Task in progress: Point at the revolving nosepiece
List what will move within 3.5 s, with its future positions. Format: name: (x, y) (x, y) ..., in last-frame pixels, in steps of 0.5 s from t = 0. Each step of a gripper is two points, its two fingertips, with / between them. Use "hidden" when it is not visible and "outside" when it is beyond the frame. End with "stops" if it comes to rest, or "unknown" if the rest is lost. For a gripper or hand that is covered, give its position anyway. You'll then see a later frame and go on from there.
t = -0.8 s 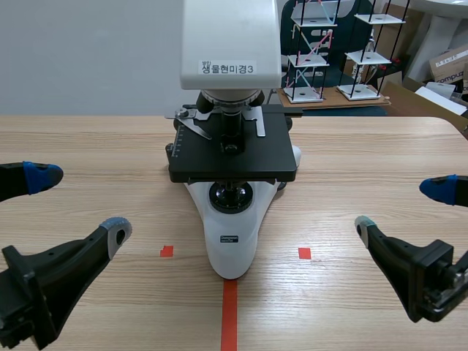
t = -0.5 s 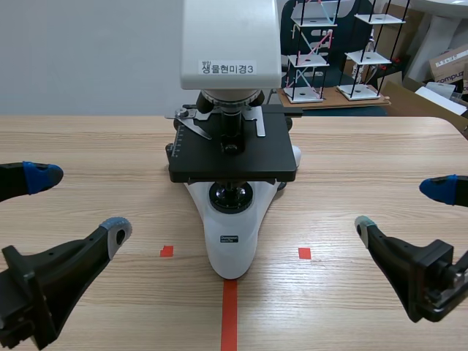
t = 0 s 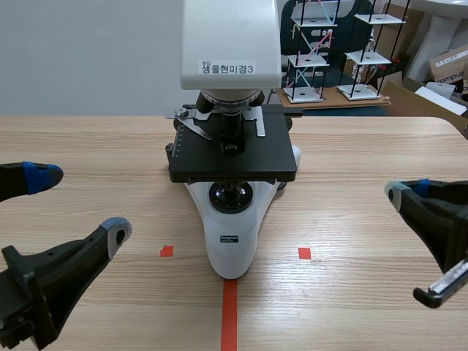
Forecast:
robot's right gripper: (407, 187)/(408, 186) (401, 91)/(401, 91) (344, 92)/(344, 91) (310, 91)/(310, 90) stops

